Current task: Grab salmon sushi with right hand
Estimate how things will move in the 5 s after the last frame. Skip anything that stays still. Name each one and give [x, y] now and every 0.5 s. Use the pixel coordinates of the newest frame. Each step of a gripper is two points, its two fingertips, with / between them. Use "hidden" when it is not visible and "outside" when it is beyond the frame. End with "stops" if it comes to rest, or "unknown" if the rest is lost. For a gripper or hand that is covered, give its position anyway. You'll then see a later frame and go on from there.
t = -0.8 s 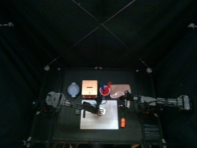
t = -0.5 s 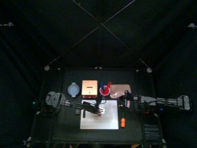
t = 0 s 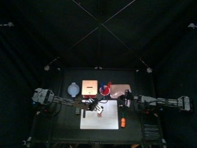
robot's left gripper: [98, 103]/[103, 108] [102, 109]/[100, 117] [91, 100]/[90, 108] [85, 98]/[84, 105] [84, 98]/[83, 105] [84, 97]/[83, 104] [84, 97]/[83, 104] [84, 96]/[83, 104] [84, 94]/[84, 101] [83, 93]/[84, 100] [83, 92]/[84, 99]
robot's right gripper: [118, 97]/[118, 97] [119, 95]/[119, 95] [118, 95]/[118, 95] [116, 98]/[116, 98] [115, 97]/[115, 97] [115, 97]/[115, 97] [110, 100]/[110, 99] [104, 106]/[106, 102] [102, 110]/[106, 109] [100, 110]/[105, 108] [97, 111]/[103, 109]

